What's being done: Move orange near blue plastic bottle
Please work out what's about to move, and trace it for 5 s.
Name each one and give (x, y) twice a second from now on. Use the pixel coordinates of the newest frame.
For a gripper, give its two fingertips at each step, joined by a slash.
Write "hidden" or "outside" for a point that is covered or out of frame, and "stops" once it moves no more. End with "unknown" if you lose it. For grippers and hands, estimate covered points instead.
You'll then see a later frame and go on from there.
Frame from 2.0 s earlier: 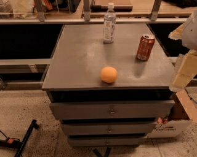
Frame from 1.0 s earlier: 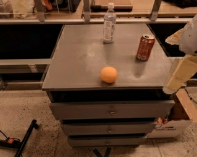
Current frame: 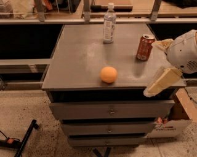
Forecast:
orange: (109, 75) (109, 75) (109, 75) (109, 75) (109, 75) (109, 75) (109, 75) (112, 74) (112, 73) (112, 72) (111, 67)
robot gripper: (153, 44)/(146, 94) (143, 48)/(133, 91) (137, 54)/(126, 90) (130, 57)/(120, 91) (124, 60)/(114, 92) (116, 61)/(107, 90) (109, 66)/(104, 82) (111, 65)/(106, 80) (112, 65)/(106, 79) (112, 63)/(106, 78) (111, 59)/(105, 73)

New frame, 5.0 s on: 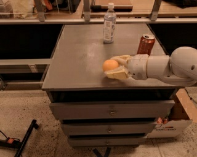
orange: (111, 67) (114, 62) (117, 59) (117, 56) (115, 54) (113, 51) (112, 49) (111, 47) (110, 45) stops
robot gripper: (111, 59)/(105, 73) (115, 55)/(107, 68) (119, 52)/(110, 64) (119, 49)/(110, 61) (117, 47)/(109, 58) (115, 44)/(107, 55) (114, 43)/(105, 53) (113, 40)/(104, 51) (112, 39)/(103, 49) (112, 37)/(103, 48) (113, 37)/(104, 48)

